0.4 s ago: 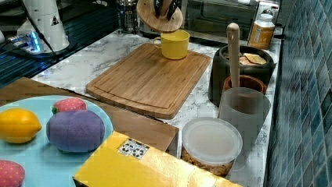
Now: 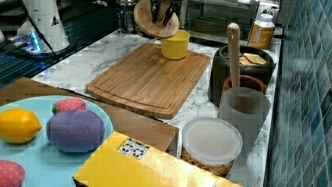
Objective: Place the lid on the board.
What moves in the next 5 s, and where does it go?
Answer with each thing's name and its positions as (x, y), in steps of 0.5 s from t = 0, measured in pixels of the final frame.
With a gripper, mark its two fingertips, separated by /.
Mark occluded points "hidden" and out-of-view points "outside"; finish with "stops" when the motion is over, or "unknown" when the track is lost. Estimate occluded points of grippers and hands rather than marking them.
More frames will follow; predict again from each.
round wooden lid with peg handle: (157, 18) (144, 36) (131, 54) (123, 69) (130, 72) (138, 74) (143, 76) (147, 79) (149, 81) stops
black two-finger gripper: (154, 23)/(165, 25) (140, 40)/(151, 43) (126, 57)/(138, 61) (116, 72)/(128, 76) (123, 75)/(136, 78) (131, 77)/(144, 81) (130, 77)/(149, 81) (127, 75)/(154, 80) (127, 73)/(159, 78) (132, 69)/(165, 72) (134, 69)/(167, 71)

